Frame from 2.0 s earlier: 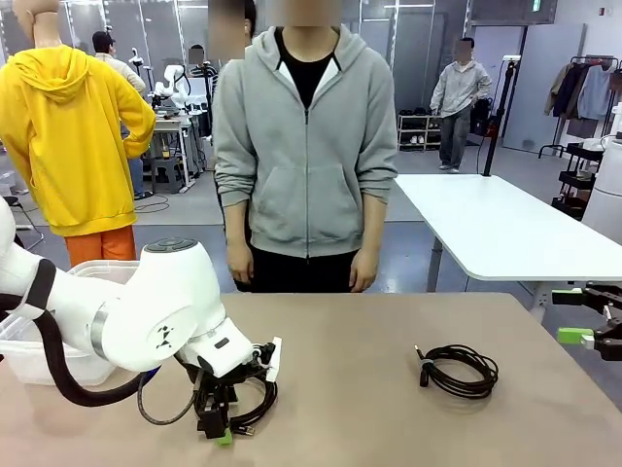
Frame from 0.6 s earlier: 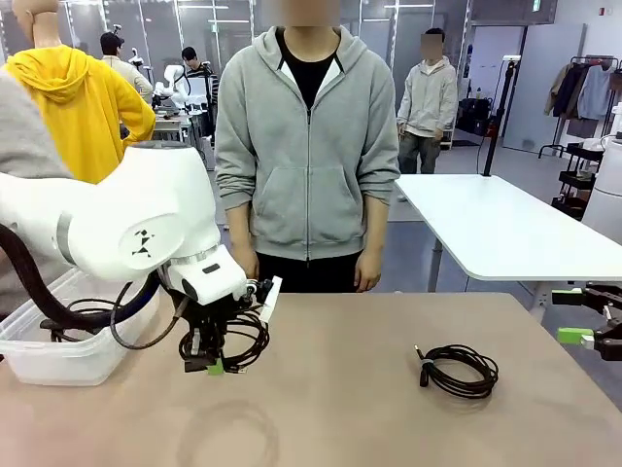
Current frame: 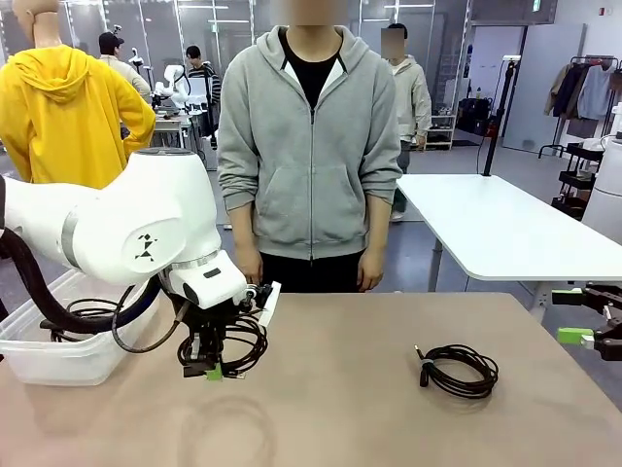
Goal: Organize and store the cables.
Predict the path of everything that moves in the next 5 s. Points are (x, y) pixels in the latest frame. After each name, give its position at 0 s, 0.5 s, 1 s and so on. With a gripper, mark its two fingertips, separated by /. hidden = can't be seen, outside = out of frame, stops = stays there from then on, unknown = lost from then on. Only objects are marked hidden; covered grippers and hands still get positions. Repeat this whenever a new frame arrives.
coiled black cable: (223, 345) (178, 311) (134, 288) (97, 278) (86, 298) (89, 309) stops
robot's left gripper: (216, 376)/(218, 370) (177, 340)/(181, 334) (88, 304)/(93, 299) (72, 298)/(76, 292) (74, 321)/(79, 313) (69, 323)/(84, 297) (64, 321)/(77, 291) (63, 324)/(77, 292) (64, 323)/(78, 291) (64, 323)/(78, 291) (63, 306)/(75, 275)
robot's right gripper: (552, 299)/(558, 333) (552, 299)/(558, 333) (552, 299)/(558, 333) (552, 299)/(558, 333) (552, 299)/(558, 333) (552, 299)/(558, 333) (552, 299)/(558, 333) (552, 299)/(558, 333) (552, 299)/(558, 333) (552, 299)/(558, 333) (555, 274)/(558, 308)

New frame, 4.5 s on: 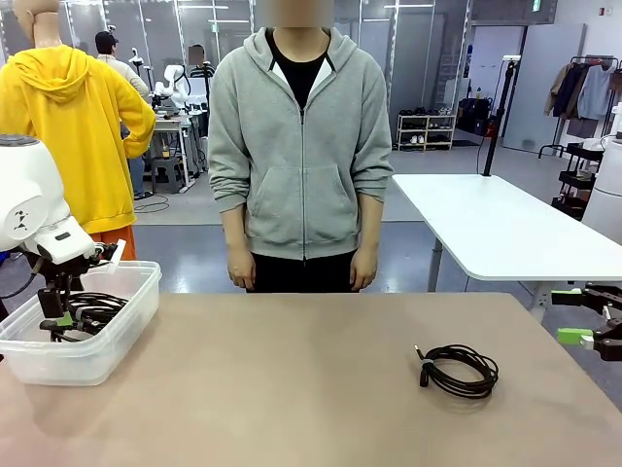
coiled black cable with gray tie: (459, 371) (459, 371) (459, 371) (459, 371) (459, 371) (459, 371) (459, 371) (459, 371) (459, 371) (459, 367) (459, 348)
robot's left gripper: (64, 323)/(78, 291) (63, 306)/(75, 275) (9, 300)/(24, 267) outside stops
robot's right gripper: (552, 299)/(558, 333) (555, 274)/(558, 308) (512, 266)/(503, 287) (483, 279)/(461, 299) (483, 282)/(460, 302) (463, 329)/(426, 340) (461, 348)/(420, 353) (457, 359)/(415, 361) (436, 372)/(418, 372) (428, 375)/(424, 375) (426, 365)/(420, 365)

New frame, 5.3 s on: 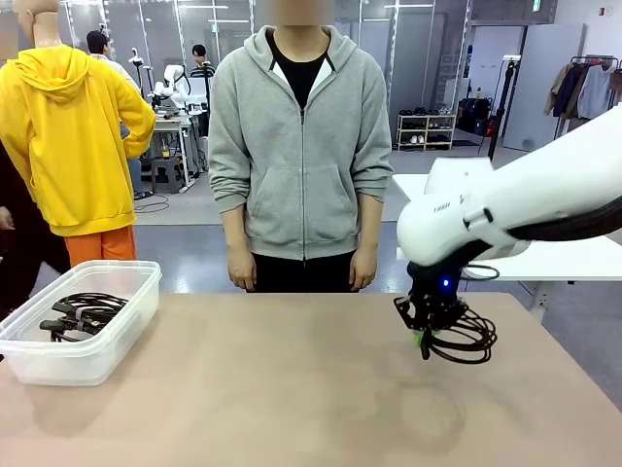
coiled black cable with gray tie: (459, 337) (464, 332) (449, 329) (366, 331) (317, 343) (302, 356) stops
robot's right gripper: (429, 344)/(421, 344) (432, 340)/(423, 340) (419, 339)/(411, 340) (334, 343)/(325, 344) (285, 356)/(277, 357) (287, 363)/(259, 366) (299, 353)/(263, 355) (330, 321)/(288, 320) (433, 281)/(400, 288) (527, 302)/(508, 323) (534, 302)/(518, 325)

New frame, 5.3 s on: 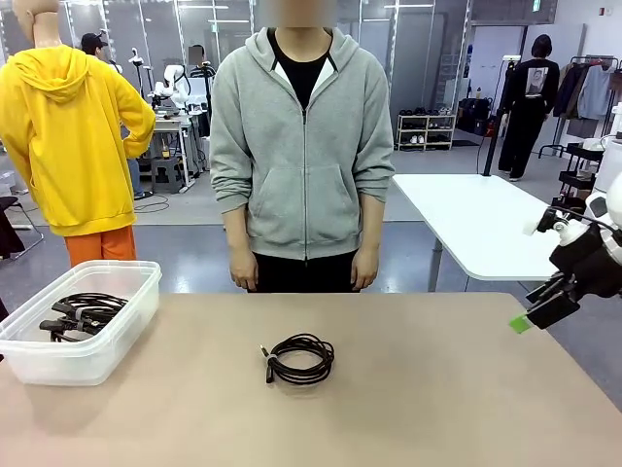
robot's left gripper: outside/(1, 266) (174, 327)/(179, 286) (257, 316)/(241, 290) (292, 328)/(261, 310) (296, 331)/(265, 314) (297, 330)/(258, 321) (296, 333)/(251, 337) (290, 351)/(247, 356) (283, 365)/(251, 371) (281, 363)/(263, 366) (273, 359)/(265, 360)

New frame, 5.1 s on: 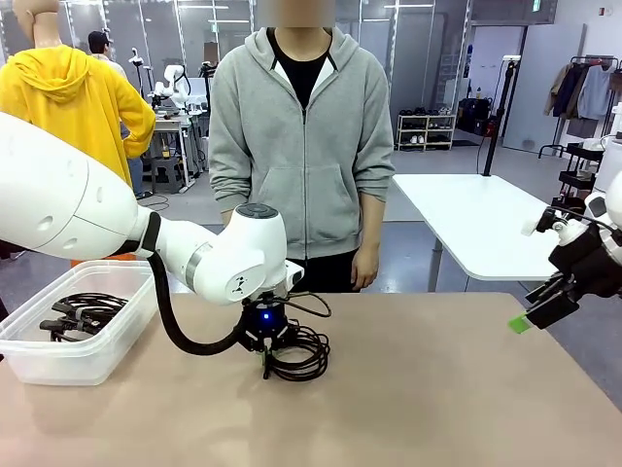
coiled black cable with gray tie: (295, 354) (282, 332) (223, 301) (185, 302) (171, 302) (113, 291) (88, 297) (90, 305) stops
robot's left gripper: (273, 358)/(266, 359) (263, 327)/(255, 327) (195, 298)/(187, 297) (152, 296)/(145, 296) (155, 293)/(148, 292) (72, 275)/(66, 272) (78, 287)/(63, 284) (89, 289)/(50, 279) stops

